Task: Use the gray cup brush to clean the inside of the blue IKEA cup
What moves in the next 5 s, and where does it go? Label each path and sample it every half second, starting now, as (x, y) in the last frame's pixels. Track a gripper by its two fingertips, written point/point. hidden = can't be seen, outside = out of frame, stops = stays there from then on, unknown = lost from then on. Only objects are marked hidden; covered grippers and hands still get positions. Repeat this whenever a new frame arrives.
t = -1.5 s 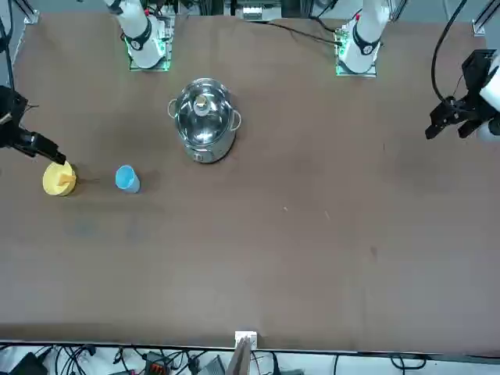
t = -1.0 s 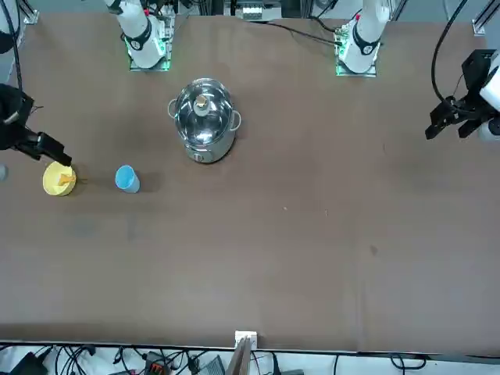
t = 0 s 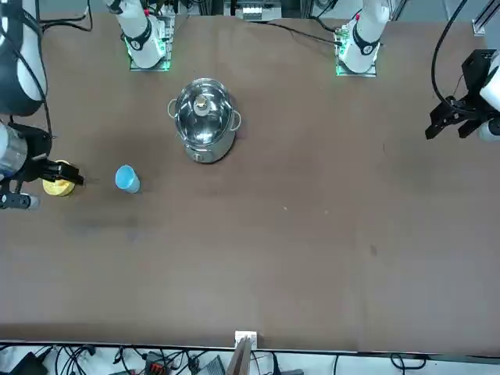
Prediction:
left gripper: (82, 185)/(84, 178) (77, 181)/(78, 174) (71, 177)/(73, 170) (81, 187)/(84, 179) (86, 191)/(88, 183) (90, 193)/(92, 183) (90, 192)/(92, 182) (88, 190)/(90, 180) (87, 189)/(89, 179) stops

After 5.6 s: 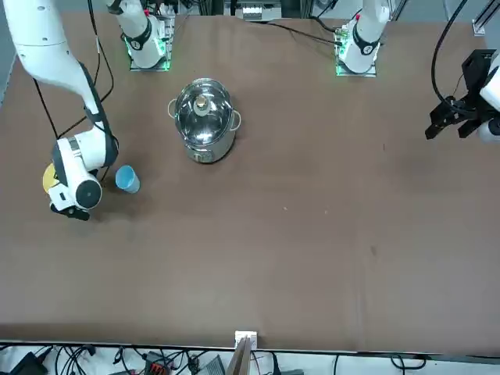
orange cup brush: hidden hidden hidden hidden hidden hidden (66, 175) (89, 178) (109, 179) (116, 173) (120, 171)
left gripper: (84, 183)/(85, 178) (84, 182)/(85, 179) (83, 182)/(84, 179) (82, 181)/(83, 178) (76, 180)/(77, 177) (68, 178)/(69, 174) (68, 174)/(70, 170) (87, 176)/(89, 170) (103, 176)/(106, 170) (111, 173)/(113, 167) (115, 170)/(117, 165)

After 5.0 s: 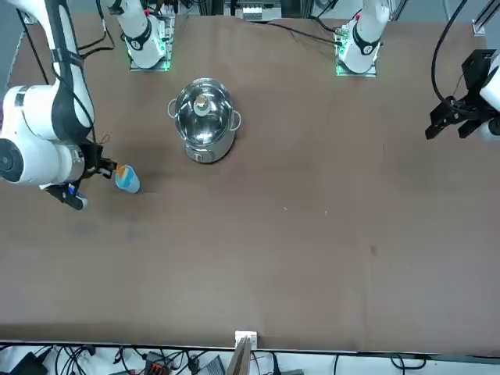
orange cup brush: (120, 171) (118, 176) (118, 180) (121, 180) (125, 180) (127, 177) (127, 173) (121, 173) (119, 177) (122, 179) (126, 178)
left gripper: (115, 170)/(117, 165) (113, 175)/(115, 170) (113, 179)/(116, 173) (116, 180)/(118, 174) (120, 180)/(123, 174) (122, 177)/(124, 172) (122, 173)/(124, 168) (116, 173)/(118, 168) (115, 177)/(117, 171) (118, 179)/(120, 174) (122, 178)/(124, 173)

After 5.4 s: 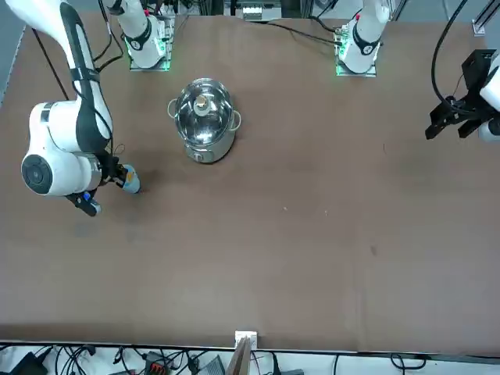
orange cup brush: (129, 177) (125, 175) (121, 176) (119, 180) (123, 182) (129, 181) (128, 178) (122, 176) (120, 177) (120, 181) (118, 186)
left gripper: (125, 177)/(127, 172) (120, 175)/(122, 170) (116, 176)/(118, 171) (115, 180)/(117, 174) (120, 183)/(122, 177) (125, 182)/(128, 176) (123, 178)/(126, 173) (118, 177)/(120, 171) (115, 178)/(117, 173) (116, 182)/(118, 176) (113, 186)/(115, 181)

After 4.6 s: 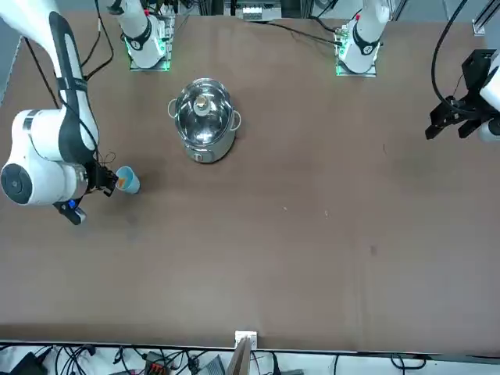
orange cup brush: (120, 182) (117, 187) (106, 180) (81, 171) (52, 165) (47, 168) (52, 172) (58, 174) (64, 177) (69, 179) (69, 180)
left gripper: (116, 183)/(118, 177) (112, 187)/(114, 182) (101, 180)/(103, 174) (75, 170)/(77, 165) (45, 165)/(46, 159) (44, 169)/(45, 164) (52, 172)/(53, 168) (60, 173)/(62, 169) (66, 175)/(68, 170) (73, 177)/(74, 170) (75, 179)/(76, 171)

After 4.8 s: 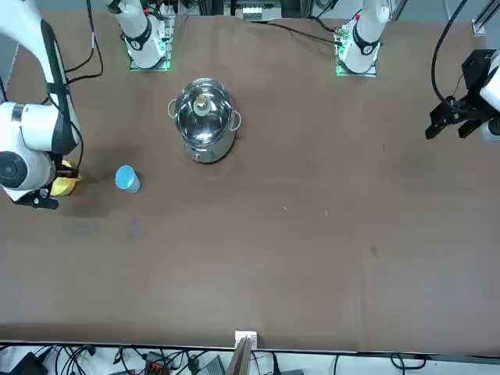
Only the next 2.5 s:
left gripper: (77, 178)/(78, 170) (73, 179)/(74, 171) (67, 183)/(68, 176) (55, 177)/(57, 170) (45, 147)/(48, 139) (53, 124)/(55, 116)

